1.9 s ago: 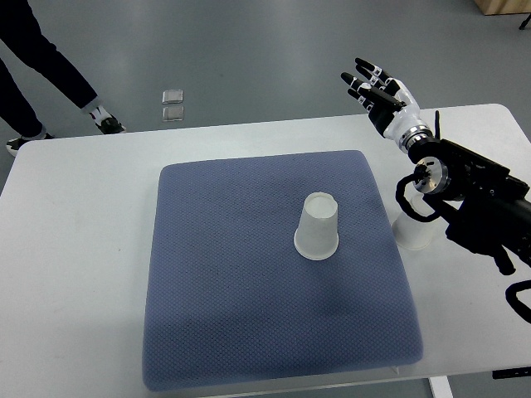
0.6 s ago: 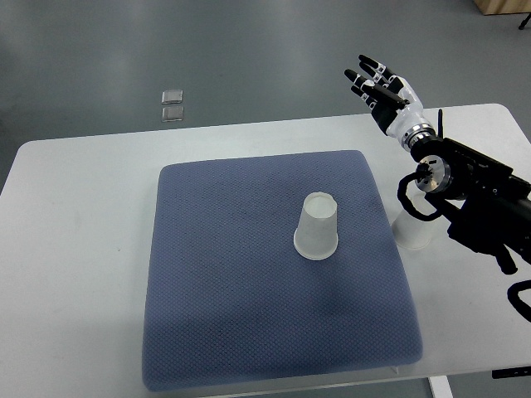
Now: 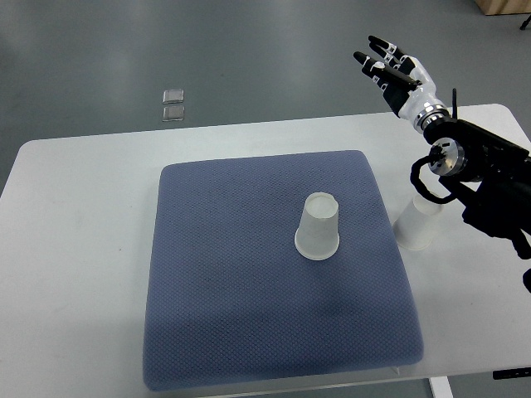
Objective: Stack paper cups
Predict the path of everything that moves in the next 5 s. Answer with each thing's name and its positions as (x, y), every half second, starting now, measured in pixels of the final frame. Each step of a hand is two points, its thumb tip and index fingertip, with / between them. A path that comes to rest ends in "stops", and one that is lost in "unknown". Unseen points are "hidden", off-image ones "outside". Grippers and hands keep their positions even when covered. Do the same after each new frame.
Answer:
white paper cup: (417, 221) (417, 221) (417, 221) (417, 221) (417, 221) (417, 221) (417, 221) (416, 219) (418, 214) (423, 190) (411, 162)
black and white robot hand: (374, 66)/(354, 54) (356, 88)/(355, 51) (404, 179)/(377, 150) (427, 210)/(393, 187) (432, 221)/(398, 200) (431, 228)/(400, 206) (426, 234)/(398, 210) (424, 231)/(398, 211) (427, 224)/(403, 206) (431, 200)/(407, 182) (420, 172)/(393, 156)

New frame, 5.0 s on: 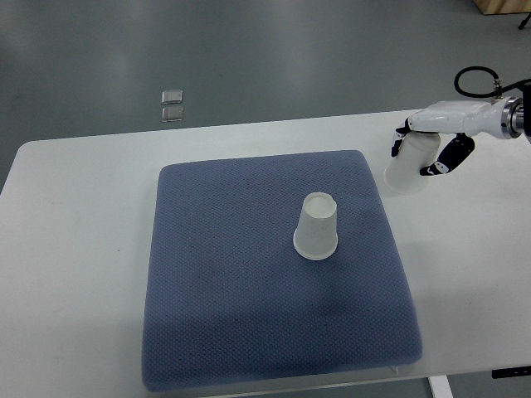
white paper cup: (412, 163) (377, 148) (333, 169) (329, 179) (331, 186) (325, 195) (319, 213) (317, 222) stops
black and white robot hand: (421, 172)/(393, 156) (389, 156)/(357, 142) (347, 177)/(312, 165) (343, 187)/(309, 175) (344, 195)/(311, 182) (345, 201)/(308, 184) (348, 202)/(308, 182) (356, 143)/(324, 113) outside (473, 4)/(456, 5) (453, 40)/(435, 37)

